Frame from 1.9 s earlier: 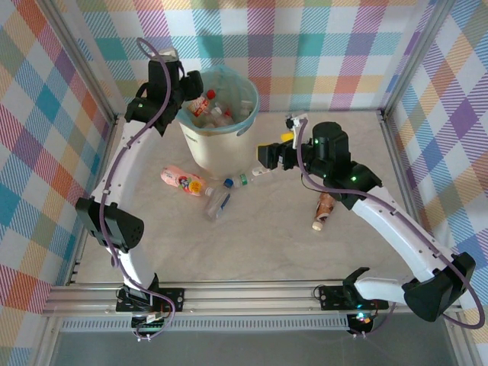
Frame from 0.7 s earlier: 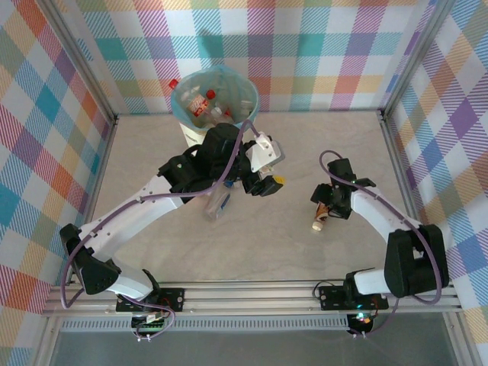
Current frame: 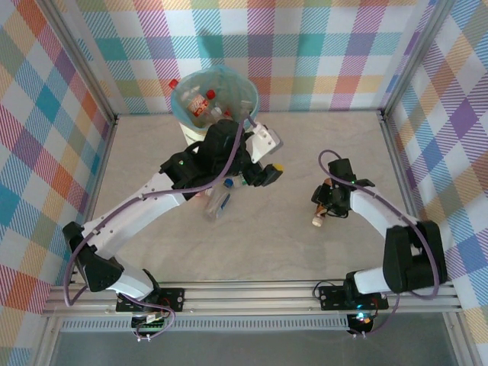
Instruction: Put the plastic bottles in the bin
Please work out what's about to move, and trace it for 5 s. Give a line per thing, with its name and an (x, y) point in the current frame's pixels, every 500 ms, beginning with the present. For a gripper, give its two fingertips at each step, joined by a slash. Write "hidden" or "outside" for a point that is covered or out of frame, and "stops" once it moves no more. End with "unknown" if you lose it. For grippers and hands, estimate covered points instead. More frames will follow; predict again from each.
brown coffee bottle: (324, 201) (304, 159) (284, 147) (277, 143) (272, 143) (266, 144) (262, 146) (248, 123) (237, 105) (231, 95) (230, 94)
robot's left gripper: (266, 145)/(280, 166) (241, 118)/(261, 123) (256, 117)/(272, 123) (257, 116)/(272, 123) (264, 123)/(274, 134) (261, 124)/(272, 133) (262, 126)/(273, 135) (256, 119)/(266, 125) (210, 56)/(226, 56) (219, 76)/(237, 73) (218, 78)/(239, 74)
robot's right gripper: (318, 199)/(330, 206) (294, 162)/(305, 164) (270, 154)/(279, 149) (267, 153)/(276, 147) (264, 153)/(272, 147) (258, 155)/(265, 148) (253, 159)/(261, 150) (253, 154)/(266, 142) (268, 137)/(291, 125) stops

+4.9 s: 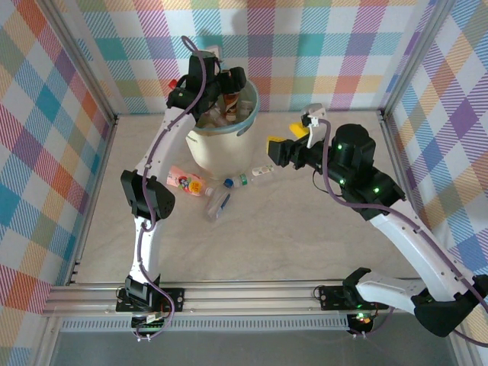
brown coffee bottle: (230, 94) (230, 95) (230, 95) (230, 95) (227, 97) (222, 99) (232, 108) stops
cola bottle with red cap and label: (194, 102) (194, 102) (194, 103) (194, 104) (193, 107) (194, 112) stops
robot's left gripper: (217, 78)/(239, 74) (211, 71)/(232, 66) (190, 78)/(211, 72) (219, 71)/(238, 66) (210, 79)/(231, 74) (188, 84)/(207, 77) (179, 67)/(203, 62) (189, 141)/(209, 149) (177, 172)/(198, 183) (171, 170)/(194, 181) (173, 170)/(196, 180)
robot's right gripper: (268, 138)/(289, 127) (267, 138)/(287, 128) (268, 139)/(288, 130) (268, 141)/(288, 132) (268, 144)/(288, 135) (269, 145)/(288, 136) (258, 156)/(277, 149) (249, 183)/(262, 163) (258, 190)/(264, 167) (255, 189)/(257, 168) (259, 192)/(260, 178)

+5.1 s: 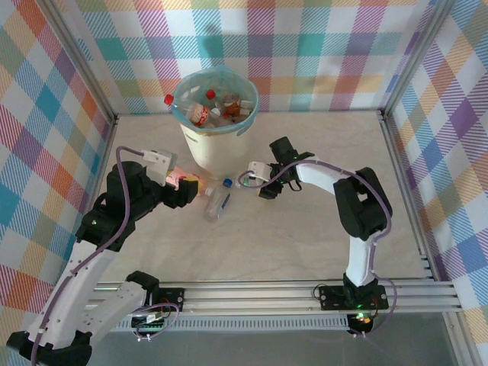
clear bottle with green band: (256, 181) (251, 185) (247, 180) (243, 174) (237, 150) (221, 84) (237, 97) (236, 99) (235, 111) stops
robot's left gripper: (173, 169)/(196, 179) (189, 151)/(210, 157) (215, 141)/(229, 144) (231, 150)/(240, 153) (220, 135)/(227, 137) (199, 65)/(211, 64) (225, 77)/(235, 77) (222, 80)/(233, 80) (210, 96)/(231, 96) (203, 87)/(222, 87) (215, 104)/(232, 104)
robot's right gripper: (260, 193)/(262, 179) (258, 197)/(262, 182) (248, 182)/(252, 166) (242, 182)/(246, 165) (238, 171)/(248, 145) (251, 154)/(273, 130) (259, 160)/(282, 135) (257, 162)/(279, 138) (255, 162)/(277, 139) (250, 157)/(272, 135) (235, 160)/(257, 144)

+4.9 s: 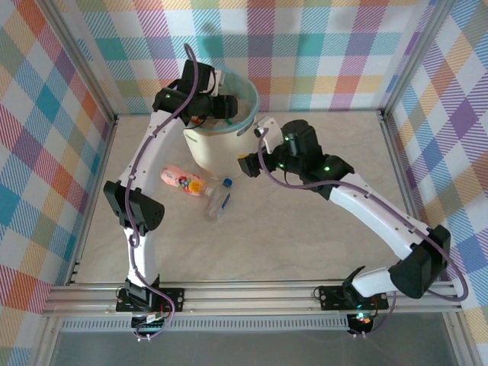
clear bottle with blue cap: (218, 201) (218, 201) (218, 201) (219, 202) (221, 203) (233, 204) (234, 193) (232, 178) (230, 163) (223, 140) (215, 91)
robot's left gripper: (217, 107)/(233, 107) (162, 105)/(186, 107) (131, 147)/(157, 146) (134, 148)/(159, 147) (141, 146)/(166, 146) (153, 138)/(177, 138) (190, 131)/(209, 134) (216, 137)/(229, 138) (223, 143)/(230, 143) (213, 121)/(218, 121) (191, 48)/(199, 47)
robot's right gripper: (240, 157)/(262, 140) (220, 185)/(246, 180) (215, 200)/(239, 200) (208, 203)/(231, 204) (213, 205)/(231, 206) (226, 211)/(241, 211) (232, 203)/(244, 197) (227, 188)/(238, 178) (224, 183)/(234, 173) (223, 172)/(245, 156) (248, 146)/(279, 136)

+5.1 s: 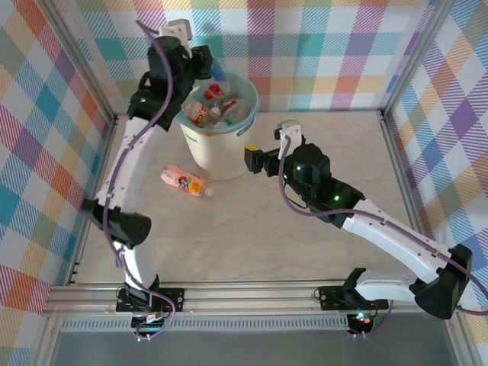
clear bottle with blue cap: (213, 80) (224, 91) (232, 93) (233, 92) (223, 85) stops
pink bottle: (185, 181) (185, 181) (185, 181) (185, 181) (185, 181) (185, 181) (185, 181) (185, 181) (185, 180) (184, 174) (186, 160)
robot's left gripper: (196, 50)/(203, 48) (201, 66)/(218, 64) (204, 63)/(220, 62) (230, 79)/(249, 81) (210, 85)/(227, 85) (205, 77)/(223, 76) (155, 104)/(178, 101) (107, 190)/(129, 180) (96, 197)/(118, 185) (93, 191)/(118, 179) (123, 151)/(155, 143)
robot's right gripper: (249, 145)/(280, 136) (253, 144)/(284, 135) (252, 146)/(283, 137) (254, 148)/(285, 139) (256, 149)/(286, 141) (254, 152)/(284, 143) (207, 175)/(224, 158) (186, 196)/(198, 179) (202, 201)/(213, 189) (208, 201)/(212, 197) (215, 189)/(219, 184)

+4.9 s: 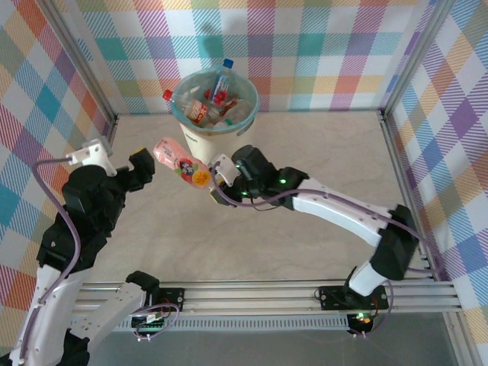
pink bottle: (184, 164) (194, 146) (200, 145) (207, 119) (215, 92) (220, 90) (219, 94) stops
robot's left gripper: (111, 160)/(143, 150) (171, 135)/(194, 129) (184, 124)/(196, 119) (162, 54)/(181, 49) (201, 66)/(218, 68) (210, 70)/(226, 72) (206, 81)/(232, 84) (193, 43)/(215, 42) (199, 77)/(214, 77) (195, 78)/(213, 77) (171, 77)/(196, 76)
robot's right gripper: (213, 192)/(217, 187) (222, 181)/(225, 175) (225, 186)/(233, 170) (243, 162)/(264, 143) (245, 164)/(266, 145) (244, 167)/(263, 148) (244, 168)/(263, 149) (243, 169)/(262, 150) (242, 171)/(260, 153) (239, 174)/(257, 156) (240, 167)/(259, 150)

